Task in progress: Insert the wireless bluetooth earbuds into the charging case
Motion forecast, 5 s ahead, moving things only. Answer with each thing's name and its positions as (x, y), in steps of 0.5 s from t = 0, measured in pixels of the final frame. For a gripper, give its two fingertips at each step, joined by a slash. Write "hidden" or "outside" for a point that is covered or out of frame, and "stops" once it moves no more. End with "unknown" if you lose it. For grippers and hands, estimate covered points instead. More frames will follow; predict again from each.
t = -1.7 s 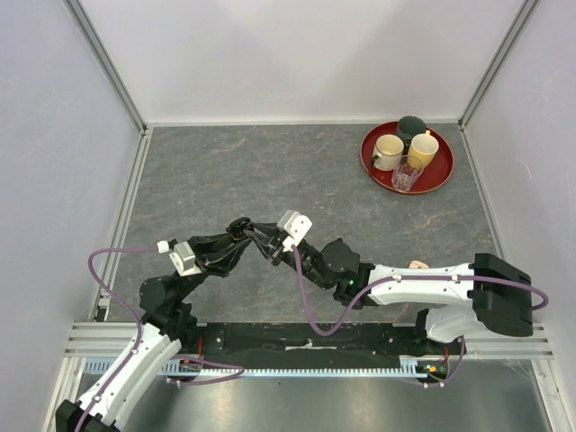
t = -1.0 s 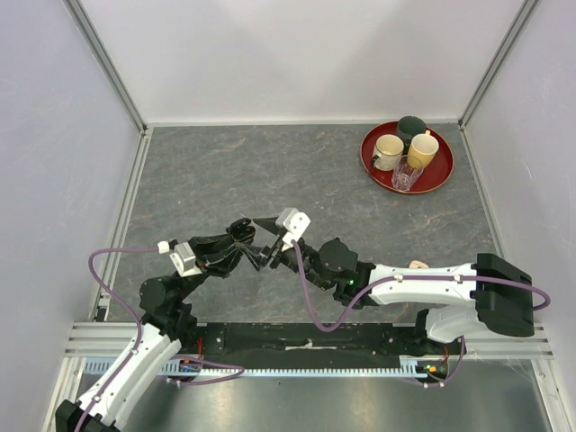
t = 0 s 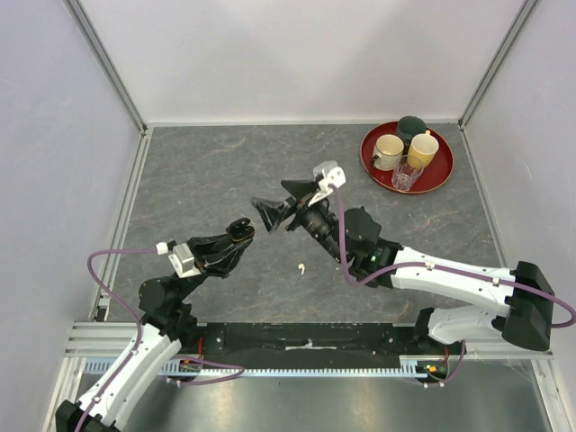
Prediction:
black charging case: (240, 229) (237, 233) (234, 235) (232, 236) (227, 238) stops
black earbud: (245, 231) (242, 234) (239, 236) (237, 237) (233, 238) stops
robot's left gripper: (247, 230)/(251, 236) (244, 231)/(248, 239) (239, 234)/(244, 241) (238, 234)/(243, 242) (233, 234)/(238, 242) stops
robot's right gripper: (253, 197)/(280, 180) (282, 169)/(308, 170) (267, 189)/(292, 190) (245, 213)/(264, 212) (229, 222)/(246, 220) (229, 219)/(246, 218) (223, 221)/(240, 219) (225, 223)/(238, 221) (223, 226)/(234, 223) stops

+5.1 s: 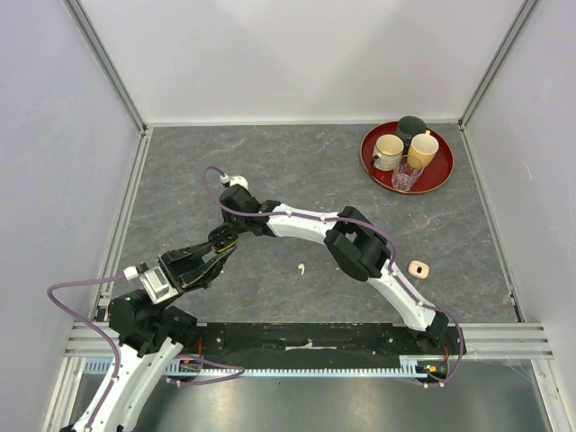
black charging case: (223, 238) (223, 238) (223, 238) (224, 237) (224, 237) (225, 237) (225, 237) (226, 230) (230, 226) stops
black earbud: (229, 238) (229, 238) (229, 238) (230, 237) (231, 237) (231, 237) (231, 237) (232, 230) (236, 227) stops
black earbud: hidden hidden hidden hidden hidden hidden hidden (291, 200) (275, 211) (251, 229) (239, 236)
robot's left gripper: (229, 234)/(235, 243) (229, 234)/(234, 243) (229, 234)/(234, 242) (229, 233)/(235, 242) (230, 234)/(236, 242) (231, 234)/(236, 242) (231, 234)/(236, 242) (231, 228)/(237, 235) (236, 223)/(242, 230) stops
robot's right gripper: (225, 228)/(232, 226) (224, 228)/(232, 226) (226, 227)/(232, 226) (233, 225)/(237, 223) (258, 224)/(264, 223) (258, 225)/(265, 223) (260, 225)/(264, 223) (283, 214)/(286, 214) (289, 190)/(292, 189) (250, 228)/(252, 225) (239, 237)/(241, 233)

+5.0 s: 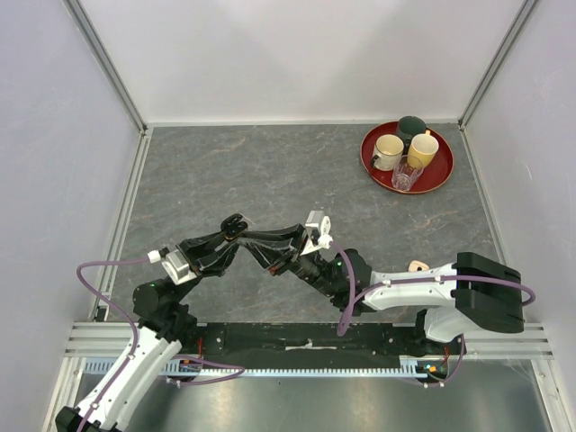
black earbud: (239, 237) (231, 226) (228, 227) (227, 228) (226, 228) (226, 227) (228, 221) (223, 226) stops
robot's right gripper: (239, 238)/(241, 234) (232, 224)/(235, 220) (227, 227)/(230, 223) (227, 227)/(230, 223) (228, 227)/(231, 224) (228, 226)/(231, 223) (231, 218)/(234, 214) (226, 224)/(229, 220) stops

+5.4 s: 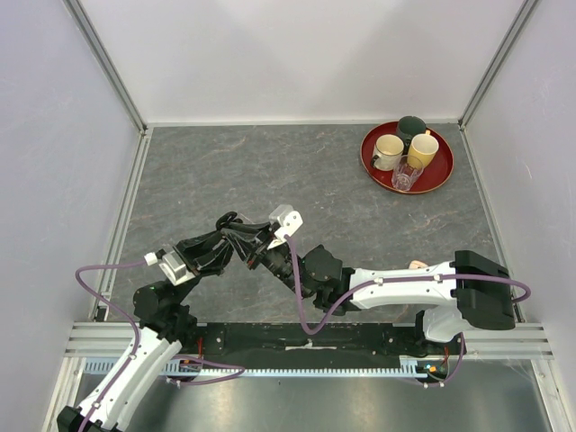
black charging case: (229, 224) (228, 224) (227, 225) (237, 227) (259, 232) (272, 236) (281, 231) (290, 210) (293, 217) stops
black earbud: hidden hidden (233, 224) hidden (264, 234) (274, 237) hidden hidden hidden hidden hidden
black earbud: (223, 229) (224, 229) (225, 231) (235, 233) (256, 236) (265, 238) hidden hidden hidden hidden hidden
robot's left gripper: (235, 223)/(241, 229) (234, 223)/(240, 229) (232, 223)/(238, 229) (240, 224)/(246, 231) (266, 235)/(269, 243) (275, 237)/(277, 245) (280, 234)/(282, 241) (289, 204)/(292, 206) (295, 219)/(299, 217) (294, 218)/(297, 215) (291, 219)/(297, 213)
robot's right gripper: (225, 226)/(229, 223) (224, 226)/(234, 218) (227, 224)/(242, 211) (238, 192)/(269, 175) (265, 194)/(292, 181) (268, 212)/(292, 201) (279, 221)/(304, 210) (321, 202)/(350, 205) (337, 199)/(366, 206) stops

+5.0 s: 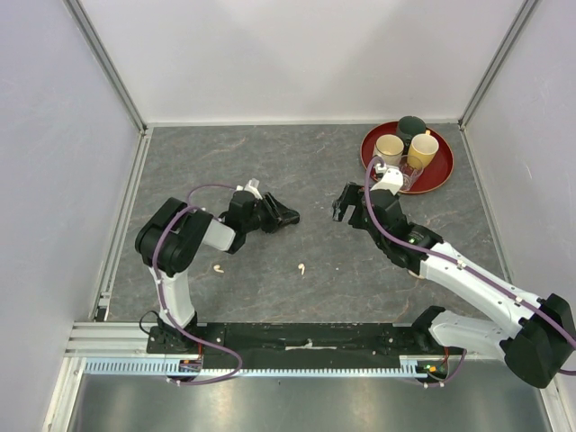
cream charging case: (419, 269) (419, 269) (419, 269) (419, 269) (419, 269) (401, 261) (384, 252) (370, 244) (363, 239) (360, 237) (359, 235)
robot's left gripper: (291, 219)/(297, 214) (281, 221)/(290, 215) (260, 208)/(275, 204) (231, 202)/(256, 202) (229, 212)/(255, 211) (232, 213)/(257, 213) (232, 214)/(258, 214) (231, 214)/(257, 214) (234, 215)/(259, 216) stops
robot's right gripper: (336, 203)/(365, 208) (344, 201)/(372, 208) (396, 202)/(421, 221) (430, 238)/(450, 262) (413, 259)/(430, 284) (415, 258)/(425, 277) (397, 247)/(404, 261) (368, 231)/(378, 249) (360, 227)/(369, 244) (359, 228)/(370, 243) (361, 232)/(370, 242)

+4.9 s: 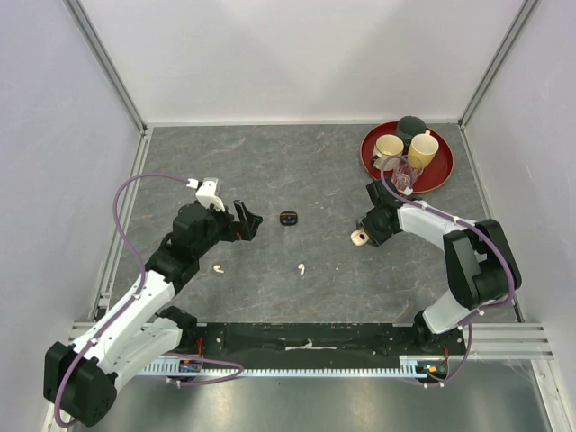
cream charging case: (360, 237) (353, 225) (336, 211) (316, 202) (307, 202) (305, 202) (304, 202) (304, 205) (302, 212) stops
robot's left gripper: (235, 216)/(260, 217) (249, 212)/(270, 219) (270, 212)/(286, 223) (286, 208)/(302, 219) (293, 205)/(307, 214) (300, 202)/(310, 209) (306, 203)/(311, 207) (308, 206)/(310, 208) (304, 216)/(306, 221) stops
robot's right gripper: (361, 232)/(370, 242) (362, 233)/(369, 244) (337, 202)/(341, 214) (318, 194)/(320, 206) (311, 193)/(312, 205) (309, 195)/(310, 207) (307, 196)/(308, 209) (304, 194)/(310, 214) (303, 196)/(318, 209) (294, 214)/(302, 227) (300, 210)/(302, 221)

